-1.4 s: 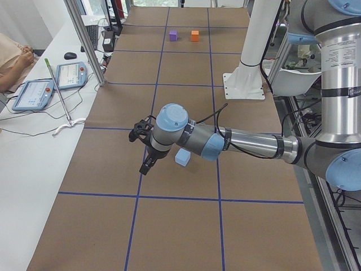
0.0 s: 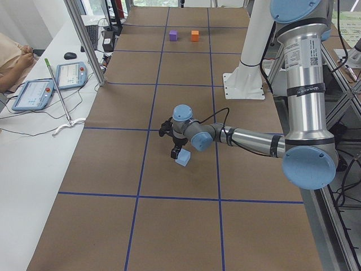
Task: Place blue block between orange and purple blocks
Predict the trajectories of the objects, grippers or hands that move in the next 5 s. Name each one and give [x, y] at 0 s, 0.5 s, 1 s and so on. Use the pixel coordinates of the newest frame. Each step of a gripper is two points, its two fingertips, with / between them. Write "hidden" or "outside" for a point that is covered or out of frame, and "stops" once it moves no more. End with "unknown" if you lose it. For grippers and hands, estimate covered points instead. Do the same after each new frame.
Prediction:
light blue block: [183, 158] [183, 158] [181, 147] [178, 128] [175, 109] [175, 83] stops
robot's left gripper: [176, 159]/[183, 147] [178, 162]/[185, 150] [181, 164]/[187, 155] [181, 152]/[186, 144] [175, 115]/[178, 107] [176, 88]/[178, 82] [177, 83]/[178, 77] [176, 85]/[177, 77] [170, 77]/[172, 69] [158, 94]/[164, 84] [143, 125]/[154, 114]
robot's right gripper: [182, 9]/[181, 5] [182, 9]/[181, 5] [182, 9]/[182, 5] [182, 9]/[181, 5] [182, 9]/[181, 5] [182, 9]/[181, 5] [182, 9]/[181, 5] [182, 9]/[181, 5] [180, 9]/[180, 4] [178, 9]/[177, 5] [172, 22]/[173, 19]

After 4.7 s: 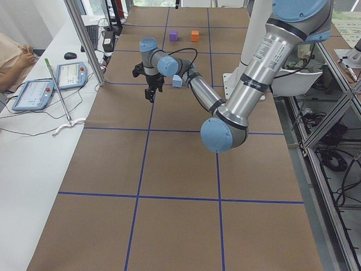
light blue block: [177, 81] [177, 81] [177, 81] [177, 81] [177, 81] [177, 81] [177, 81] [173, 68] [168, 54] [170, 44] [175, 34]
robot's left gripper: [152, 103]/[160, 94] [144, 135]/[155, 124] [146, 171]/[156, 156] [154, 206]/[165, 186] [157, 209]/[168, 189] [157, 209]/[168, 189] [157, 209]/[168, 188] [157, 209]/[168, 188] [158, 210]/[168, 190] [161, 209]/[171, 188] [160, 208]/[170, 187]
robot's right gripper: [176, 11]/[176, 7] [171, 30]/[173, 26] [176, 51]/[178, 46] [178, 69]/[181, 63] [176, 81]/[179, 73] [176, 84]/[178, 77] [178, 86]/[180, 78] [175, 80]/[176, 75] [169, 60]/[170, 56] [169, 38]/[170, 34] [178, 31]/[178, 28]

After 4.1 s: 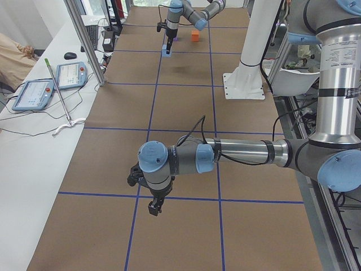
light blue block: [166, 51] [172, 41] [177, 32] [181, 29] [183, 33] [185, 36] stops
robot's right gripper: [167, 54]/[169, 50] [172, 35]/[172, 31] [179, 31]/[180, 27] [183, 33]/[184, 30] [185, 37]/[186, 34] [186, 39]/[187, 36] [186, 40]/[187, 36] [185, 40]/[186, 34] [183, 31]/[183, 26] [184, 17]/[183, 12] [185, 5]/[184, 1]

